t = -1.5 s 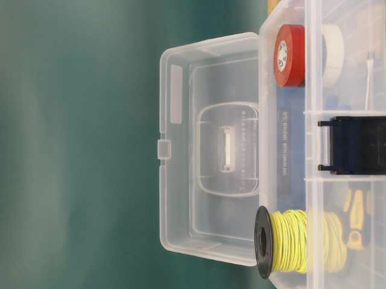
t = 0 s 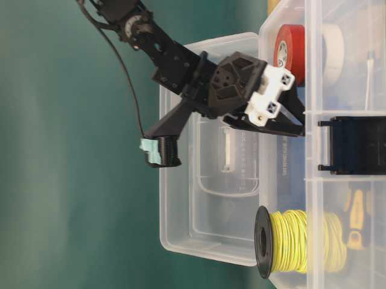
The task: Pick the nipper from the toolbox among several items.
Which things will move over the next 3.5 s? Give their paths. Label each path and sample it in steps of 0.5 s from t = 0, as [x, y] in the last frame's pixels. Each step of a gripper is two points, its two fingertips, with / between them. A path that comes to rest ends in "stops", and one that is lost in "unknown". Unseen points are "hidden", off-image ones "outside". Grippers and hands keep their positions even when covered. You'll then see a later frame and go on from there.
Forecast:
blue-handled nipper pliers: hidden hidden [285, 161] [212, 143] [286, 129] hidden hidden hidden
black robot gripper: [314, 128]/[303, 133] [328, 134]/[322, 136] [293, 139]/[289, 141] [208, 122]/[205, 125] [279, 105]/[269, 111] outside outside [333, 76]/[299, 99]

